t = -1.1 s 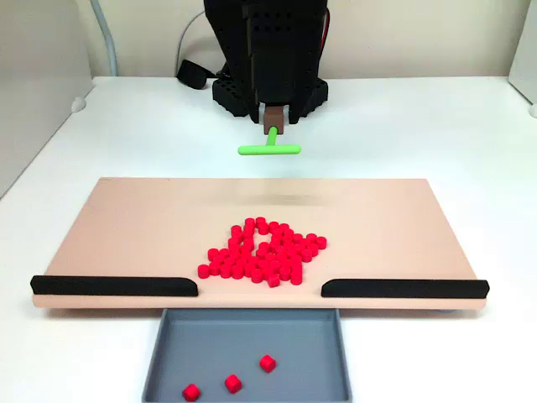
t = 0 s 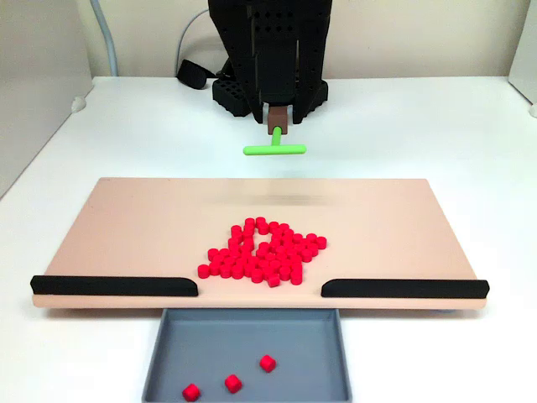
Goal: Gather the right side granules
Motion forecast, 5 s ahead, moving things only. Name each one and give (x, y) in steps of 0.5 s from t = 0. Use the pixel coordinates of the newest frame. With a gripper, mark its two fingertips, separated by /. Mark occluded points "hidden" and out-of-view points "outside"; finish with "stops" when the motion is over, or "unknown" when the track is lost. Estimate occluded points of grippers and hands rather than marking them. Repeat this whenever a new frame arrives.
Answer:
green T-shaped pusher with brown handle: (276, 133) (277, 133) (278, 133) (279, 134) (267, 144) (225, 153) (173, 160) (140, 197) (137, 232) (140, 246) (149, 249)
gripper: (270, 119)/(283, 120) (270, 119)/(283, 120) (270, 119)/(283, 120) (271, 119)/(285, 120) (260, 134)/(271, 134) (195, 139)/(206, 137) (134, 150)/(141, 146) (93, 195)/(101, 189) (88, 232)/(96, 225) (95, 247)/(102, 240) (109, 253)/(116, 246)

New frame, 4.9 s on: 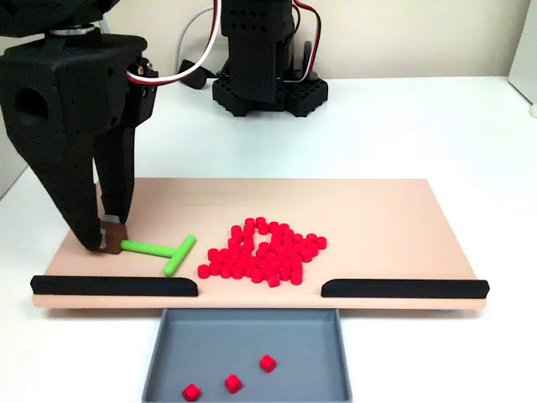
green T-shaped pusher with brown handle: (146, 249) (161, 251) (176, 253) (187, 254) (197, 254) (199, 254) (187, 250) (161, 222) (224, 172) (280, 156) (285, 154)
single red granule: (274, 280) (274, 280) (275, 283) (276, 285) (280, 320) (313, 364) stops
gripper: (105, 252)/(112, 245) (123, 257)/(130, 249) (137, 259)/(143, 251) (151, 261)/(156, 253) (161, 263)/(166, 254) (163, 263)/(168, 254) (126, 255)/(133, 247) (115, 221)/(123, 214) (195, 151)/(207, 148) (272, 135)/(286, 135) (279, 134)/(291, 135)

